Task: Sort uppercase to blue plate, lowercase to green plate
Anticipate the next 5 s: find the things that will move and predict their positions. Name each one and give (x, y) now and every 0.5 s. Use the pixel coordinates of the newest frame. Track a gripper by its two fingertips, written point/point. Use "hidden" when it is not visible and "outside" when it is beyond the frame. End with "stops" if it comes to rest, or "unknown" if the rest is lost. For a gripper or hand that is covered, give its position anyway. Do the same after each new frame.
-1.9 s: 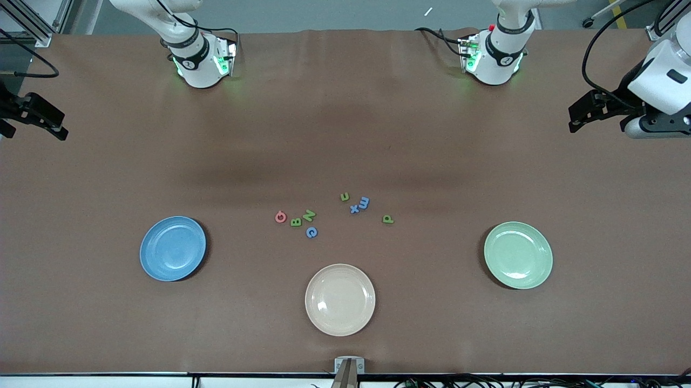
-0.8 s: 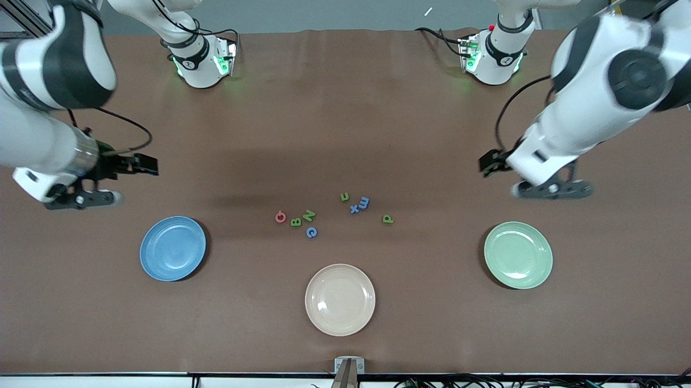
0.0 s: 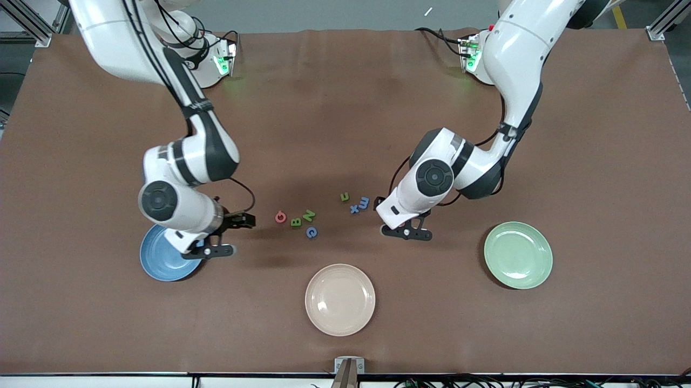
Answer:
red letter Q: (281, 217) hidden (281, 217) (281, 217) (281, 217) hidden (159, 253) (166, 255) hidden hidden (171, 257)
robot's left gripper: (381, 211)/(409, 214) (376, 218)/(399, 218) (378, 218)/(399, 219) (381, 220)/(402, 222) (383, 221)/(399, 222) (403, 232)/(414, 232) (478, 242)/(491, 243) (513, 241)/(525, 242) (488, 237)/(519, 239) (418, 219)/(446, 227) (356, 197)/(378, 207)
robot's right gripper: (218, 228)/(249, 225) (256, 229)/(284, 226) (267, 216)/(294, 213) (271, 216)/(289, 215) (273, 217)/(284, 216) (236, 239)/(247, 239) (158, 254)/(170, 250) (150, 252)/(167, 246) (166, 244)/(193, 237) (244, 216)/(271, 220) (276, 215)/(300, 221)

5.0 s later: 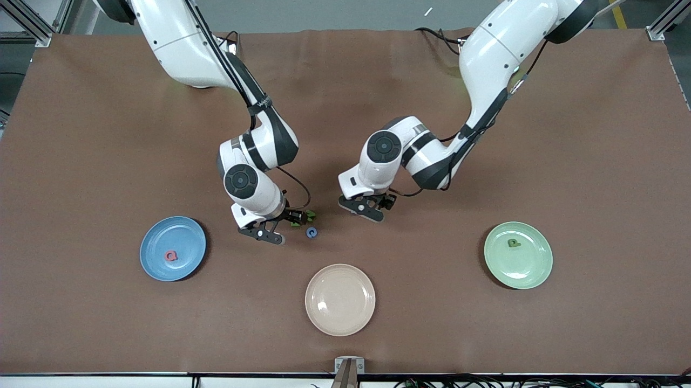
green letter B: (296, 222) (296, 222) (296, 222) (295, 223) hidden hidden (197, 246) stops
robot's left gripper: (356, 197)/(378, 207) (355, 196)/(374, 205) (363, 203)/(370, 206) (408, 231)/(416, 233) (475, 239)/(484, 240) (511, 240)/(520, 240) (495, 234)/(522, 235) (412, 213)/(441, 210) (353, 211)/(374, 203) (343, 215)/(360, 207) (346, 218)/(362, 209)
robot's right gripper: (276, 215)/(300, 222) (280, 221)/(303, 227) (288, 219)/(306, 224) (292, 221)/(302, 224) (276, 229)/(287, 230) (193, 243)/(204, 241) (175, 244)/(190, 240) (190, 238)/(213, 235) (255, 217)/(278, 221) (288, 210)/(309, 219) (297, 208)/(316, 216)

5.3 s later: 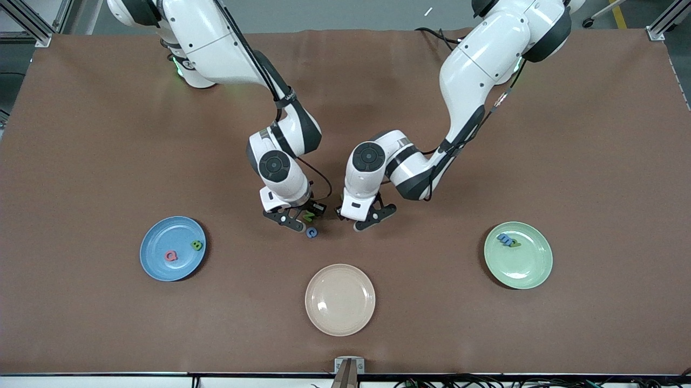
green letter N: (309, 216) (309, 216) (287, 232) (281, 237) (281, 237) (281, 237) (274, 240) (255, 244) (209, 248) (168, 250) hidden
robot's left gripper: (346, 217)/(362, 209) (348, 216)/(362, 209) (356, 215)/(356, 214) (371, 224)/(372, 224) (366, 218)/(369, 216) (362, 223)/(382, 213) (349, 213)/(376, 203) (330, 189)/(357, 182) (328, 180)/(354, 176) (330, 169)/(355, 170) (340, 157)/(362, 160)
robot's right gripper: (303, 207)/(318, 213) (306, 208)/(317, 213) (309, 211)/(313, 212) (292, 218)/(301, 222) (276, 225)/(294, 231) (272, 233)/(291, 238) (275, 235)/(287, 238) (251, 242)/(261, 244) (200, 247)/(211, 247) (159, 248)/(171, 245) (165, 250)/(193, 243)

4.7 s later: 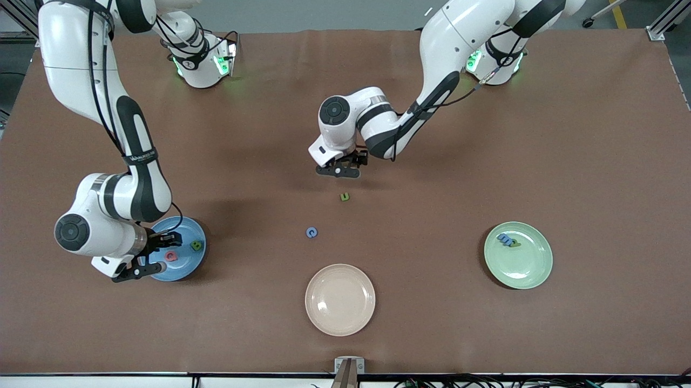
robot's left gripper: (333, 162)/(357, 165) (343, 154)/(364, 157) (345, 159)/(363, 162) (349, 161)/(365, 164) (350, 159)/(366, 161) (354, 159)/(361, 161) (386, 182)/(394, 181) (454, 223)/(463, 222) (501, 247)/(510, 247) (502, 246)/(533, 250) (447, 222)/(478, 230)
robot's right gripper: (159, 248)/(178, 243) (183, 248)/(211, 243) (250, 235)/(278, 239) (287, 226)/(314, 231) (297, 224)/(322, 227) (301, 226)/(322, 228) (306, 228)/(319, 229) (309, 229)/(317, 229) (296, 237)/(304, 237) (296, 240)/(318, 240) (301, 242)/(321, 242)

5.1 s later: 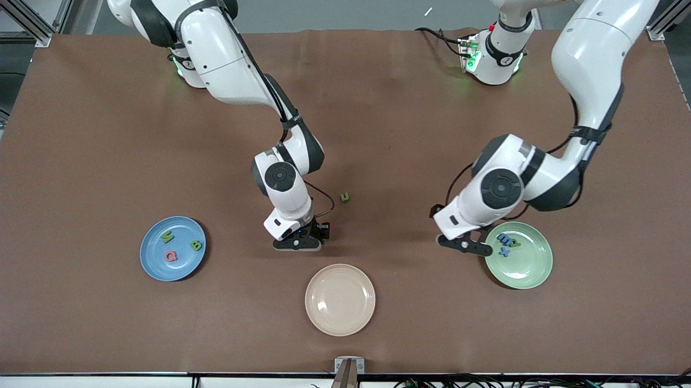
robot's left gripper: (437, 219)/(469, 226) (395, 206)/(425, 206) (360, 201)/(389, 195) (337, 201)/(362, 192) (334, 199)/(357, 192) (337, 199)/(355, 193) (341, 199)/(349, 196) (349, 209)/(356, 206) (377, 223)/(385, 219) (414, 239)/(422, 236) (474, 258)/(482, 255)
robot's right gripper: (302, 242)/(321, 242) (308, 244)/(319, 243) (273, 248)/(284, 248) (202, 248)/(213, 246) (166, 243)/(178, 240) (147, 253)/(176, 243) (98, 223)/(134, 218) (40, 168)/(79, 170) (32, 151)/(74, 153) (21, 145)/(65, 147) (19, 146)/(63, 148)

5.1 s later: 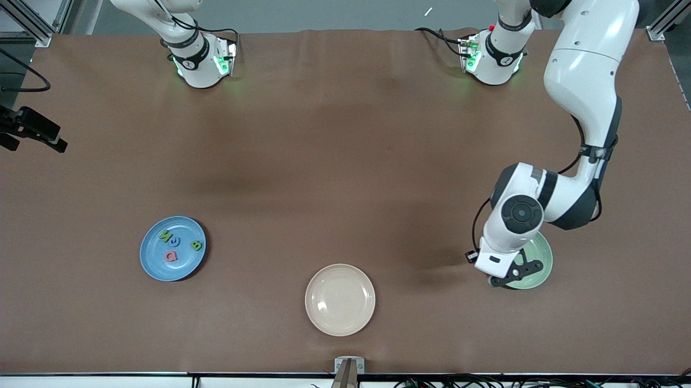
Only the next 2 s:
robot's left gripper: (481, 259)/(489, 256) (519, 262)/(532, 257) (530, 260)/(566, 255) (552, 204)/(594, 198) (566, 158)/(612, 153)

